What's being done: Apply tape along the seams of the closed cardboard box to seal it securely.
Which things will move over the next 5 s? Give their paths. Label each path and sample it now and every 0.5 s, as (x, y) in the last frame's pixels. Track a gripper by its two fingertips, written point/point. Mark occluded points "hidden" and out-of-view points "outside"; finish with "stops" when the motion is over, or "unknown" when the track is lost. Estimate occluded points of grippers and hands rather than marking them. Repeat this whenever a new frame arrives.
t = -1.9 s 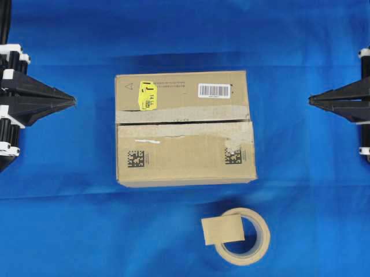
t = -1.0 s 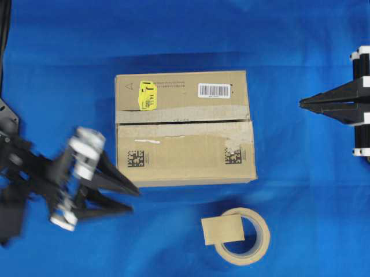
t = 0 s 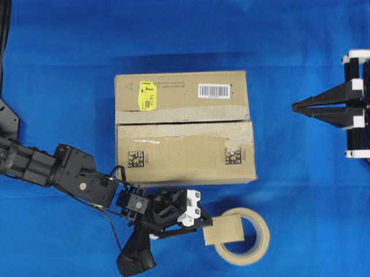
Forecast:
piece of brown packing tape: (223, 229) (223, 229) (223, 231) (218, 217) (214, 163) (200, 131) (192, 124) (187, 124) stops
robot's left gripper: (213, 227)/(195, 234) (210, 230)/(202, 232) (207, 231)/(205, 232) (208, 222)/(206, 223) (205, 163)/(203, 164) (190, 120)/(189, 121) (180, 119)/(179, 121) (172, 123)/(170, 124) (170, 123)/(169, 124) stops
robot's right gripper: (305, 117)/(303, 97) (303, 118)/(301, 98) (303, 117)/(301, 98) (302, 118)/(301, 99) (302, 118)/(300, 100) (302, 118)/(300, 99) (302, 117)/(300, 98) (298, 118)/(297, 99) (272, 133)/(269, 89) (217, 134)/(216, 93) (194, 140)/(194, 101)

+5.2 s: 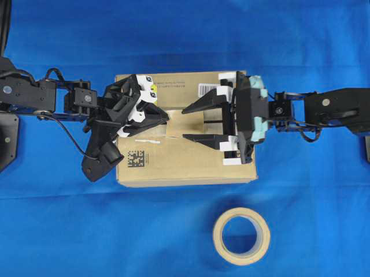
robot's left gripper: (169, 121)/(167, 122) (168, 120)/(167, 121) (169, 118)/(167, 120) (177, 108)/(159, 127) (176, 107)/(155, 125) (173, 104)/(150, 123) (178, 87)/(168, 113) (181, 112)/(181, 115) (187, 123)/(187, 125) (175, 117)/(175, 119) (161, 116)/(161, 118)
robot's right gripper: (192, 143)/(191, 104) (193, 140)/(193, 105) (192, 140)/(193, 105) (193, 140)/(195, 106) (194, 140)/(195, 106) (196, 140)/(197, 107) (213, 130)/(213, 94) (200, 105)/(201, 94) (181, 116)/(182, 106) (191, 121)/(192, 111) (210, 122)/(211, 111)

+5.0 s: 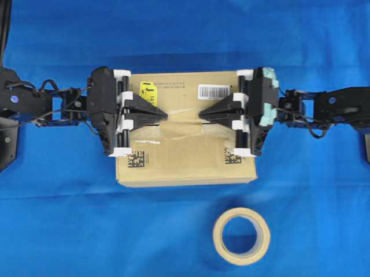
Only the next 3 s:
robot's left gripper: (161, 116)/(161, 118) (179, 119)/(179, 121) (185, 131)/(185, 133) (174, 132)/(174, 134) (167, 137)/(166, 139) (151, 126)/(151, 129) (94, 113)/(93, 116)
robot's right gripper: (210, 122)/(211, 112) (198, 111)/(199, 100) (183, 125)/(183, 115) (202, 134)/(203, 124) (219, 140)/(221, 130) (232, 131)/(233, 120) (287, 123)/(286, 111)

